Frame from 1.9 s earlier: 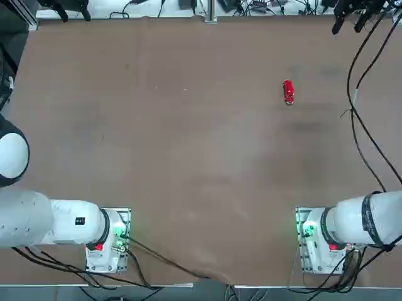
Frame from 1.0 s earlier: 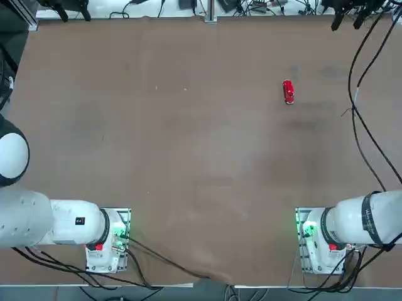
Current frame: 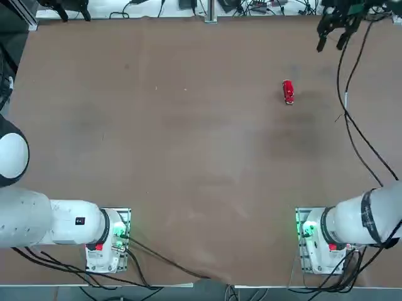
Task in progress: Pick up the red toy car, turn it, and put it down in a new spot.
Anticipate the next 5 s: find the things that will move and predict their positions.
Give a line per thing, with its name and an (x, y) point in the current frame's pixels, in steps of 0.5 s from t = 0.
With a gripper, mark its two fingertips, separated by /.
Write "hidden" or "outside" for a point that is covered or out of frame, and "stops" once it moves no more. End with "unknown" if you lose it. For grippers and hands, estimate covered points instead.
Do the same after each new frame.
red toy car: (288, 92) (288, 92) (288, 92) (288, 92) (289, 92) (290, 93) (304, 77) (321, 67) (341, 64) (361, 61) (374, 63)
right gripper: (319, 51)/(339, 50) (299, 63)/(316, 62) (290, 74)/(305, 75) (286, 83)/(301, 84) (283, 91)/(297, 91) (285, 93)/(295, 92) (299, 76)/(310, 77) (317, 66)/(327, 68) (338, 61)/(346, 67) (359, 57)/(365, 65) (373, 59)/(378, 69)

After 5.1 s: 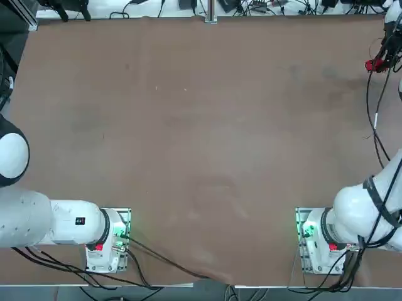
red toy car: (376, 65) (376, 70) (374, 73) (372, 75) (368, 71) stops
right gripper: (375, 61)/(379, 71) (376, 66)/(379, 76) (374, 69)/(377, 79) (372, 71)/(374, 81) (370, 64)/(373, 76) (370, 59)/(375, 74) (371, 51)/(377, 67) (368, 39)/(380, 53) (366, 27)/(382, 39) (361, 18)/(382, 26) (351, 20)/(375, 21)

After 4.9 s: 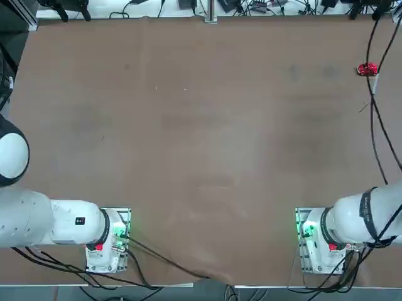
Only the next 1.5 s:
right gripper: (352, 19)/(376, 20) (349, 25)/(373, 25) (347, 31)/(370, 30) (345, 35)/(368, 33)

